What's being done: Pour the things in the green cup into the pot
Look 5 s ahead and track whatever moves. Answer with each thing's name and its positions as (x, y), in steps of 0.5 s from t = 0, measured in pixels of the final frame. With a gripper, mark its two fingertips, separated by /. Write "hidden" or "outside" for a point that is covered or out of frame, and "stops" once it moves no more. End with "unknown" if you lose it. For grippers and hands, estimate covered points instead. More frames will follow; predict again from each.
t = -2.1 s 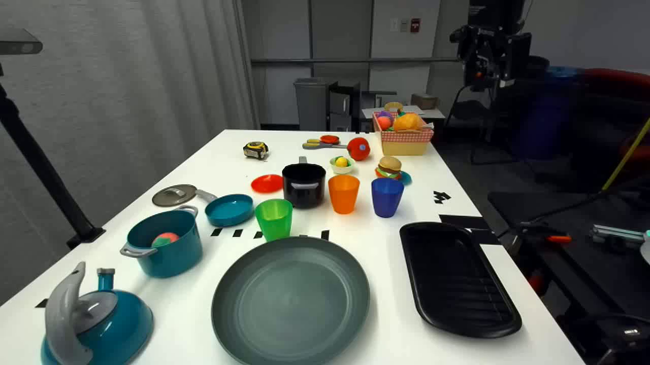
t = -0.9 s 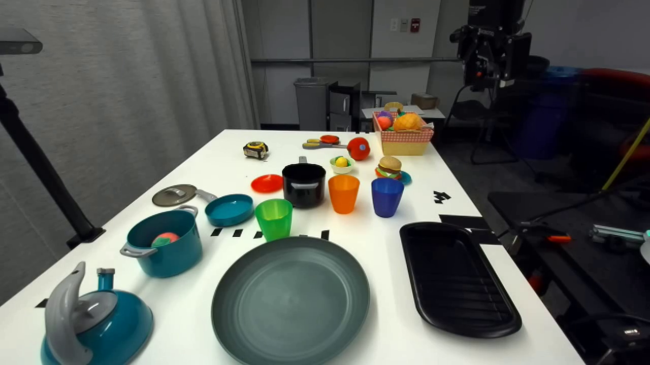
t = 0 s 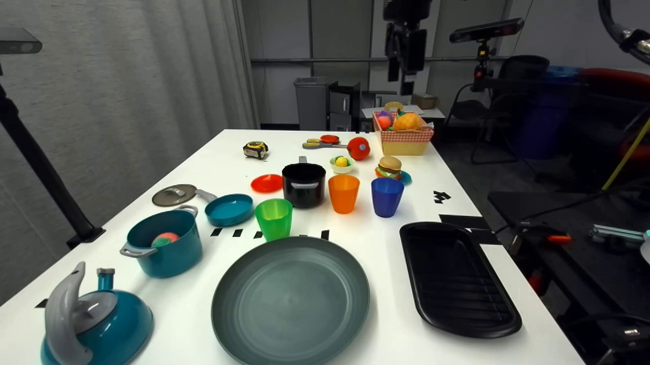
gripper: (393, 80)/(405, 94) (372, 87)/(381, 101) (364, 111)/(377, 129) (344, 145)/(353, 166) (321, 169)/(324, 195) (316, 175)/(317, 202) (315, 181)/(313, 210) (307, 184)/(298, 215) (306, 182)/(290, 212) (299, 184)/(281, 213) (284, 189)/(265, 219)

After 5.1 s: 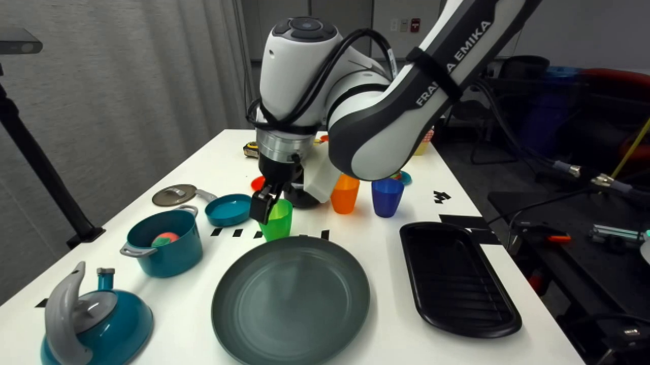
green plastic cup: (274, 219) (274, 219) (274, 219) (274, 219) (271, 216) (268, 204) (277, 180) (290, 176) (300, 172) (310, 161) (319, 150)
gripper: (283, 190)/(263, 220) (280, 197)/(260, 227) (287, 198)/(269, 228) (289, 207)/(274, 234) (287, 207)/(272, 233) (283, 192)/(266, 216) (292, 167)/(272, 186) (305, 169)/(282, 181) (320, 170)/(297, 176) (332, 168)/(311, 168) (336, 154)/(317, 149)

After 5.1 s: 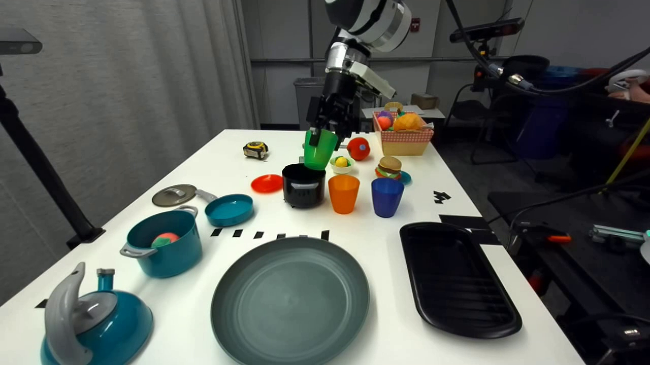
green plastic cup: (320, 149) (312, 148) (304, 147) (296, 146) (295, 140) (294, 135) (294, 131) (297, 138) (300, 145) (292, 113) (275, 62)
gripper: (336, 153)/(317, 147) (323, 158)/(305, 148) (313, 161)/(294, 144) (312, 160)/(294, 138) (308, 153)/(293, 124) (306, 150)/(294, 120) (306, 150)/(294, 120) (305, 153)/(294, 123) (313, 162)/(301, 135) (303, 135)/(293, 107) (293, 76)/(282, 47)

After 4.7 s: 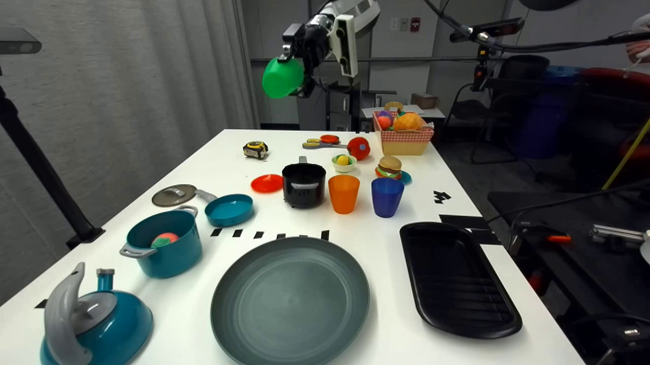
green plastic cup: (283, 77) (268, 50) (245, 66) (255, 137) (281, 169) (297, 187) (299, 199) (296, 206) (294, 211) (291, 215) (292, 217)
gripper: (295, 99)/(286, 68) (283, 67)/(271, 40) (262, 74)/(246, 63) (270, 131)/(259, 141) (293, 157)/(285, 175) (309, 173)/(301, 194) (310, 185)/(302, 207) (308, 194)/(300, 216) (305, 197)/(297, 220) (302, 202)/(294, 226) (302, 199)/(293, 228)

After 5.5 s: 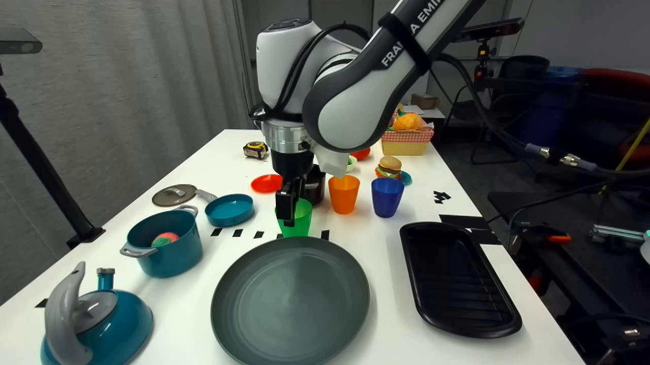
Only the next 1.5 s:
gripper: (300, 195)/(291, 223) (292, 172)/(280, 199) (291, 144)/(281, 172) (301, 124)/(297, 153)

